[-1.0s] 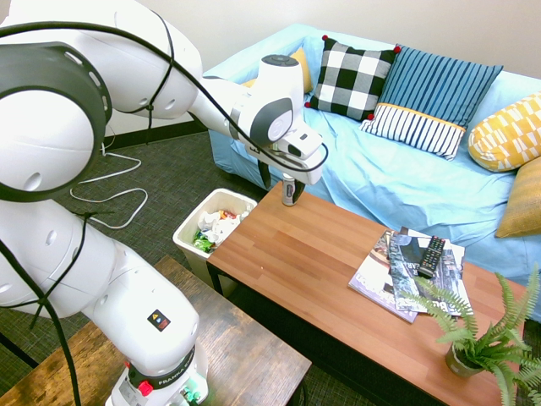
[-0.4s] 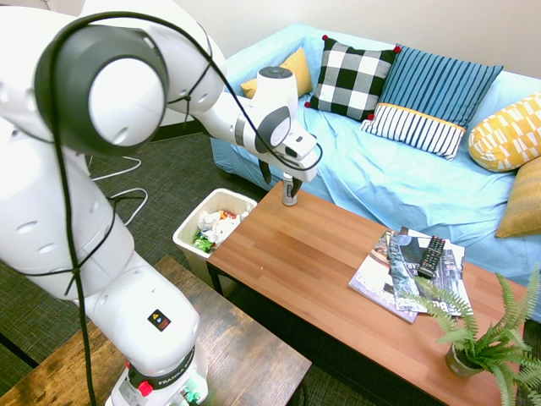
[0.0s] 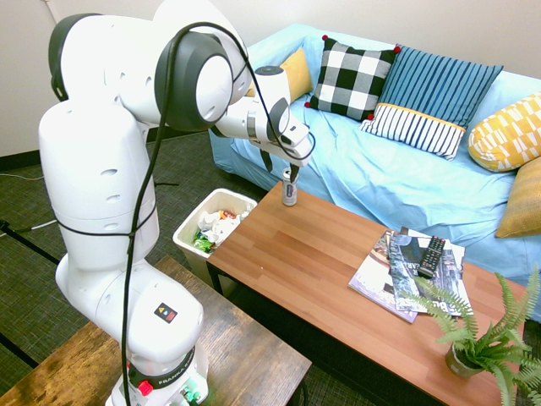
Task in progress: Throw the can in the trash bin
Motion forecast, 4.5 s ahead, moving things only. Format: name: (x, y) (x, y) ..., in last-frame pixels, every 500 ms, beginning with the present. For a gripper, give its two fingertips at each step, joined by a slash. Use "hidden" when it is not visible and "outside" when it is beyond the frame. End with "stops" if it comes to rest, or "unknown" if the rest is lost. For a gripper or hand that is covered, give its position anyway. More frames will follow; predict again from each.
silver drink can: (289, 188) (289, 188) (289, 188) (289, 188) (290, 189) (288, 188) (255, 180) (220, 192) (226, 212) (230, 225)
gripper: (292, 179)/(272, 169) (297, 174)/(279, 165) (299, 185)/(283, 176) (301, 188)/(284, 179) (302, 189)/(287, 180) (299, 188)/(291, 184) (263, 165)/(255, 162) (224, 190)/(215, 188) (230, 197)/(222, 195) (233, 191)/(220, 187)

